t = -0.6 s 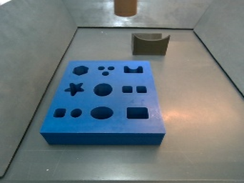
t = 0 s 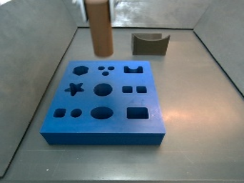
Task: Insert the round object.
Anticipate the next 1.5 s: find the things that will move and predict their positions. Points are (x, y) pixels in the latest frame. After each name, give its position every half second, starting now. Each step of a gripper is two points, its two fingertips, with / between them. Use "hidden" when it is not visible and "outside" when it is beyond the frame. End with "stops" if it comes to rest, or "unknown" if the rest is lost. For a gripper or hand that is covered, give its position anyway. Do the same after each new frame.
brown cylinder peg: (101, 27) (93, 54) (98, 71) (99, 79)
gripper: (110, 18)/(90, 18) (101, 49)/(82, 49) (106, 66)/(88, 66) (107, 76)/(90, 76)

